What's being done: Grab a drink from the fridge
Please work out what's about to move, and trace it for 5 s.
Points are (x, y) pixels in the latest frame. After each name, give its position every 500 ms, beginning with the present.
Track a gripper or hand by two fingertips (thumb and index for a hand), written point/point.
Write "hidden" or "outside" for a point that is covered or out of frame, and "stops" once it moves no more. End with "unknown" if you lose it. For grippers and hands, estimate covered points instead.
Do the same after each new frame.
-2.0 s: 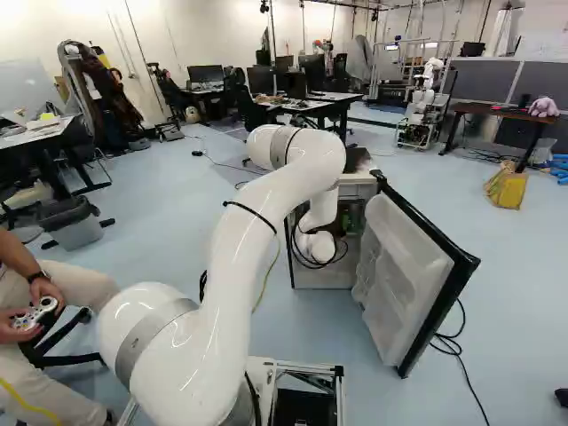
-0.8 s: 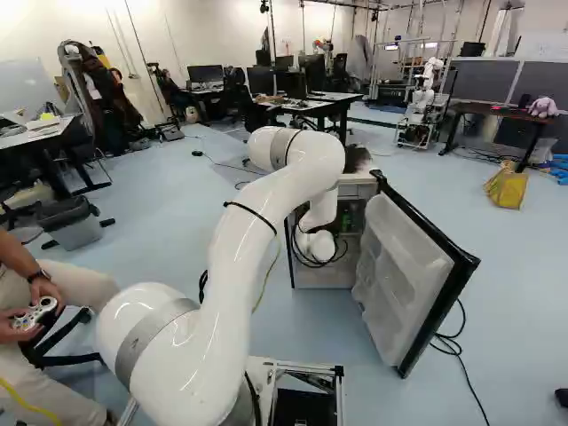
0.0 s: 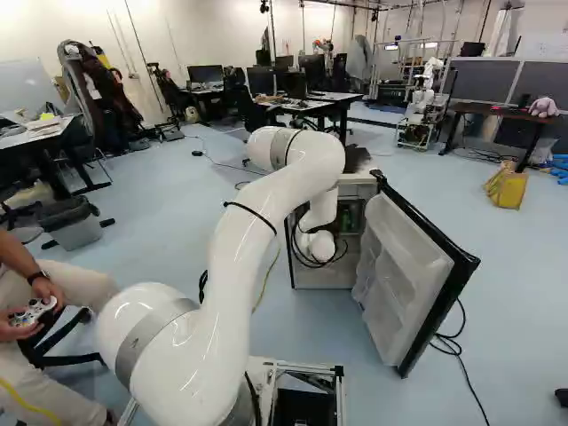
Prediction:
black robot gripper with orange fingertips: (310, 225)/(348, 225) (310, 225)/(348, 225) (310, 224)/(348, 224) (310, 223)/(348, 223) (311, 221)/(347, 221) (312, 220)/(345, 220) (314, 218)/(343, 218) (317, 217)/(340, 217) (322, 217)/(336, 217) stops
human hand on the right: (46, 301)/(55, 311) (42, 300)/(56, 311) (37, 303)/(56, 311) (35, 304)/(56, 311) (35, 303)/(57, 311) (35, 303)/(57, 311) (35, 303)/(57, 311) (34, 303)/(57, 311) stops

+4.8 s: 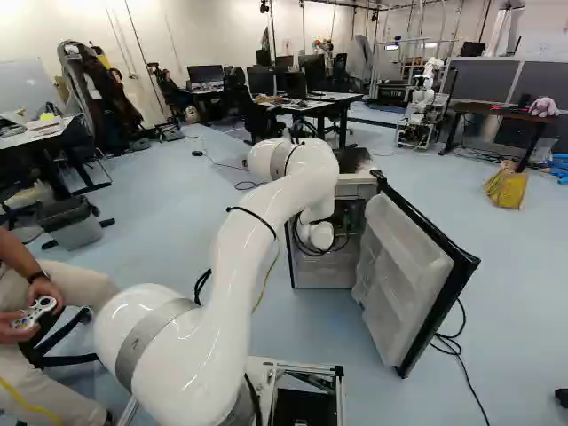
red soda can: hidden hidden hidden hidden hidden hidden (330, 224) (330, 222) (330, 219) (330, 213) (330, 207)

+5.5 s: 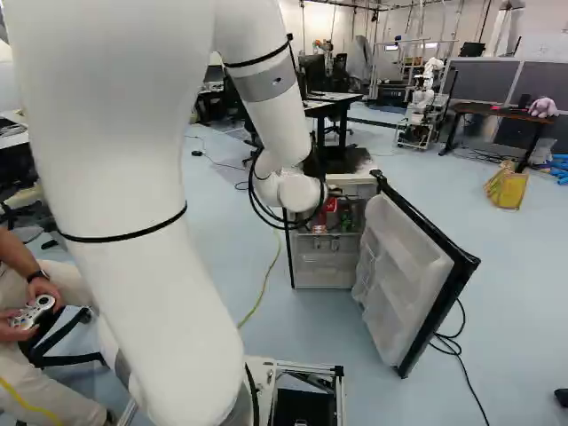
red soda can: (330, 201) (330, 193) (330, 184) (331, 175) (331, 169) (331, 167) (330, 165) (327, 163) (324, 162) (320, 161) (317, 160)
black robot gripper with orange fingertips: (322, 201)/(338, 201) (322, 192)/(338, 192) (322, 183)/(338, 183) (323, 174)/(339, 174) (323, 169)/(339, 169) (323, 166)/(339, 166) (323, 164)/(338, 164) (320, 162)/(335, 162) (317, 161)/(332, 161) (313, 160)/(328, 160) (310, 159)/(325, 159)

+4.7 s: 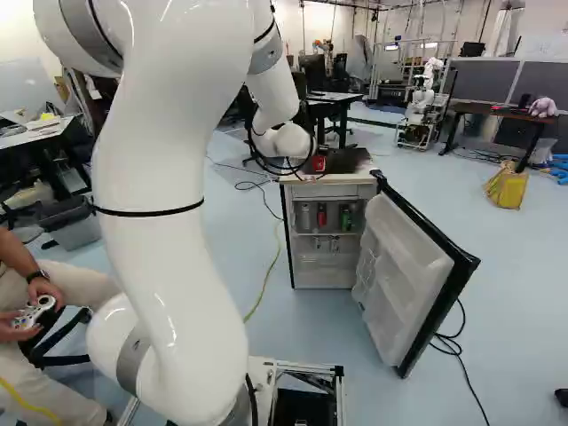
black robot gripper with orange fingertips: (311, 160)/(327, 160) (309, 159)/(325, 159) (307, 162)/(324, 162) (305, 162)/(328, 162) (301, 164)/(333, 167) (298, 167)/(338, 172) (298, 169)/(344, 177) (313, 173)/(356, 184) (326, 174)/(370, 187) (339, 172)/(384, 186) (353, 171)/(399, 187)

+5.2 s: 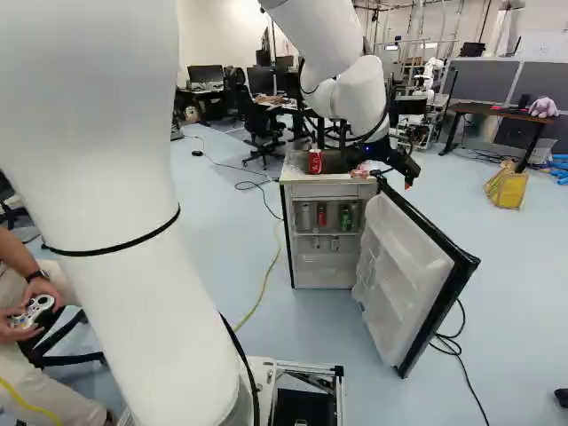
black robot gripper with orange fingertips: (359, 170)/(406, 188) (372, 175)/(423, 193) (389, 180)/(441, 196) (405, 185)/(458, 200) (416, 188)/(469, 204) (424, 190)/(477, 206) (431, 192)/(484, 208) (428, 201)/(479, 218) (425, 205)/(476, 224) (423, 209)/(473, 228) (422, 213)/(471, 233)

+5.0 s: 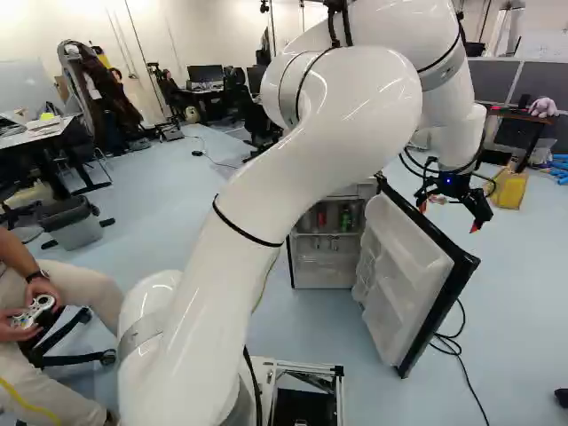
mini fridge door: (412, 274) (409, 275) (406, 275) (405, 276) (405, 276) (402, 276) (393, 277) (380, 276) (367, 275) (355, 273) (349, 270)
black robot gripper with orange fingertips: (422, 213)/(471, 233) (420, 215)/(469, 235) (418, 217)/(467, 237) (419, 217)/(468, 237) (421, 219)/(470, 239) (419, 223)/(467, 243) (413, 225)/(461, 246) (404, 225)/(450, 245) (394, 225)/(439, 245) (384, 225)/(428, 244) (375, 225)/(419, 243)

